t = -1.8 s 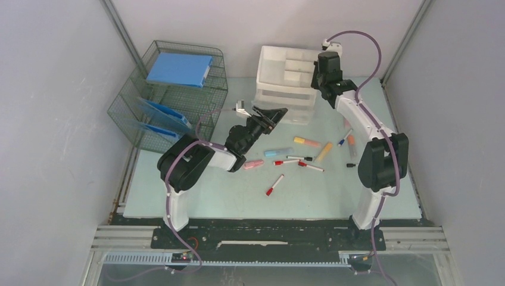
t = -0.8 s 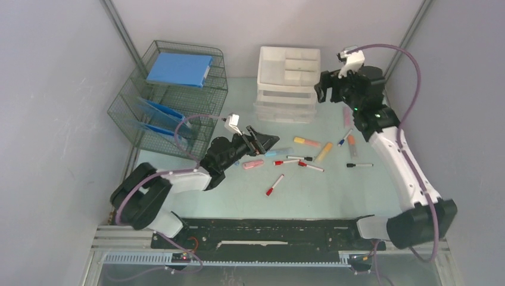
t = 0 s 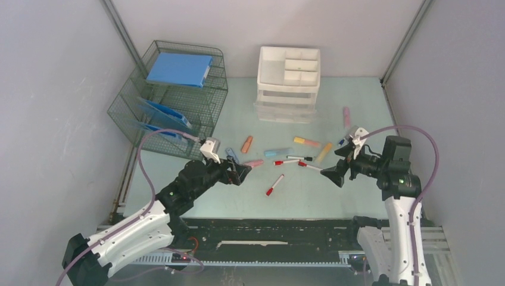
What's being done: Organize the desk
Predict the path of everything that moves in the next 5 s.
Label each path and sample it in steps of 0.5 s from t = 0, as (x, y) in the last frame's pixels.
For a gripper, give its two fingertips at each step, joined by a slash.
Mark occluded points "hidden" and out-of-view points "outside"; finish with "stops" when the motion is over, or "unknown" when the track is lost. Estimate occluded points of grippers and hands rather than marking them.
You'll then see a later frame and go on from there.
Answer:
red-capped white marker: (275, 185) (275, 185) (275, 185) (275, 184) (275, 184) (274, 183) (278, 168) (283, 157) (287, 156) (291, 155) hidden
robot's left gripper: (233, 162)/(250, 167) (246, 177)/(263, 186) (265, 176)/(277, 184) (276, 178)/(283, 182) (278, 182)/(280, 183) (277, 181)/(277, 181) (279, 162)/(279, 162) (286, 154)/(286, 154) (292, 154)/(292, 154) (292, 153)/(292, 153) (269, 143)/(282, 149)
robot's right gripper: (322, 170)/(334, 152) (330, 163)/(345, 147) (330, 162)/(346, 146) (327, 163)/(342, 147) (325, 165)/(339, 149) (321, 169)/(333, 151) (308, 177)/(314, 157) (295, 174)/(298, 158) (290, 170)/(294, 158) (288, 165)/(288, 165) (298, 141)/(298, 141)

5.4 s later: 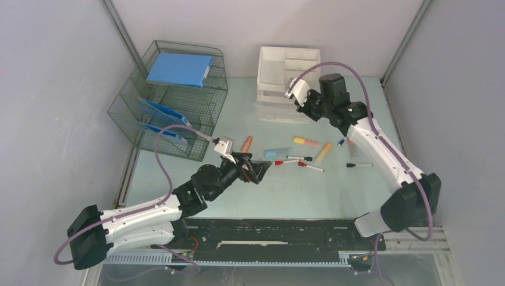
robot's left gripper: (252, 154)/(269, 161) (242, 164)/(260, 172) (236, 163)/(254, 170) (241, 165)/(258, 172) (254, 166)/(270, 174) (270, 159)/(284, 168) (277, 162)/(284, 169) (280, 158)/(287, 166) (283, 159)/(287, 166) (285, 165)/(285, 165) (278, 173)/(278, 173)
robot's right gripper: (302, 108)/(302, 108) (295, 92)/(296, 91) (292, 103)/(298, 89) (296, 121)/(305, 106) (319, 145)/(327, 135) stops

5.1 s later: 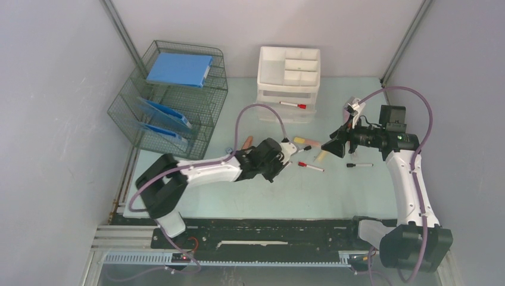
red-capped white marker: (282, 166) (279, 157) (285, 153) (293, 151) (297, 146) (296, 118) hidden hidden hidden (286, 97) (286, 97)
robot's left gripper: (278, 172)/(278, 172) (276, 161)/(276, 161) (288, 157)/(288, 157) (293, 158)/(293, 158) (277, 155)/(290, 165) (250, 157)/(266, 167) (242, 165)/(257, 174) (239, 165)/(254, 175) (239, 168)/(254, 177) (245, 173)/(259, 183) (252, 171)/(265, 181)
robot's right gripper: (321, 147)/(329, 136) (304, 162)/(306, 149) (291, 151)/(295, 145) (286, 150)/(286, 150) (288, 151)/(288, 151) (298, 118)/(298, 118) (287, 91)/(287, 91) (285, 90)/(285, 90) (283, 100)/(289, 86) (287, 133)/(292, 117) (298, 164)/(300, 143)

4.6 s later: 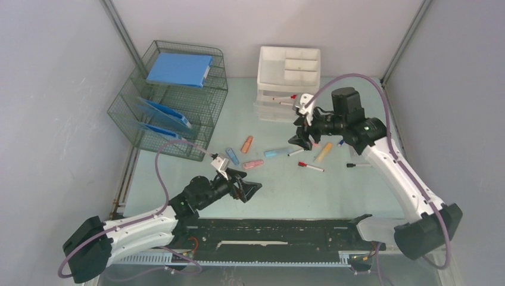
red-capped white marker: (311, 167) (311, 167) (311, 167) (311, 167) (311, 167) (311, 167) (309, 169) (305, 170) (299, 166) stops
robot's left gripper: (247, 173)/(260, 183) (252, 171)/(265, 181) (252, 171)/(266, 181) (253, 167)/(267, 176) (250, 165)/(266, 172) (250, 166)/(265, 172) (250, 166)/(265, 172) (258, 168)/(271, 173) (272, 168)/(281, 169) (285, 158)/(288, 157) (291, 156)/(291, 156)
robot's right gripper: (289, 140)/(294, 124) (299, 166)/(300, 146) (303, 173)/(307, 154) (307, 174)/(312, 154) (308, 175)/(313, 156) (306, 171)/(310, 161) (307, 169)/(308, 167) (304, 169)/(304, 169) (296, 164)/(296, 164) stops

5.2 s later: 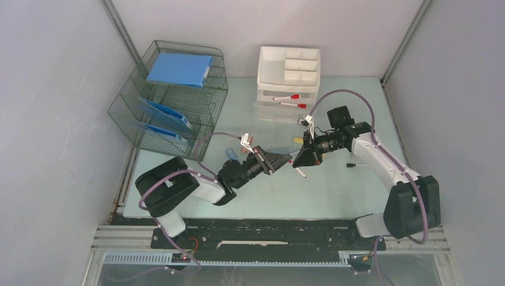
red-capped white marker: (296, 167) (282, 153) (268, 129) hidden hidden hidden hidden (274, 105) stops
robot's left gripper: (290, 156)/(291, 156) (278, 147)/(279, 146) (269, 115)/(270, 115) (274, 102)/(275, 103) (278, 88)/(279, 90) (277, 82)/(288, 98) (266, 85)/(286, 101) (264, 126)/(281, 138) (284, 146)/(296, 154) (295, 148)/(307, 156) (297, 148)/(307, 155)
robot's right gripper: (293, 165)/(293, 164) (297, 167)/(299, 155) (302, 164)/(306, 151) (307, 161)/(312, 148) (309, 159)/(315, 146) (312, 158)/(318, 145) (313, 157)/(320, 144) (316, 155)/(323, 143) (321, 153)/(329, 141) stops

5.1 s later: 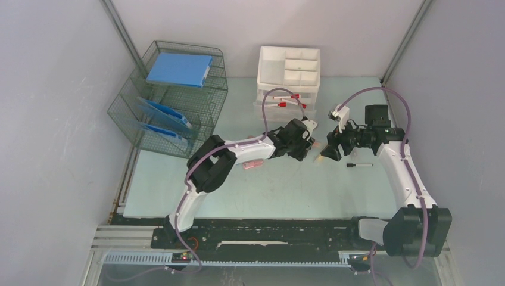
black-capped white marker: hidden hidden (300, 151) hidden hidden hidden hidden hidden (276, 100) hidden hidden
robot's left gripper: (297, 149)/(305, 155) (298, 150)/(302, 154) (300, 156)/(300, 156) (282, 158)/(282, 158) (271, 129)/(271, 129) (277, 96)/(277, 96) (274, 87)/(279, 98) (254, 89)/(273, 106) (266, 102)/(284, 116) (292, 71)/(309, 84) (288, 81)/(304, 93)
robot's right gripper: (322, 153)/(330, 141) (322, 153)/(330, 141) (322, 153)/(330, 141) (321, 154)/(330, 142) (322, 153)/(330, 142) (322, 154)/(330, 142) (322, 154)/(330, 142) (326, 152)/(335, 141) (330, 150)/(341, 142) (335, 134)/(350, 136) (341, 141)/(349, 143)

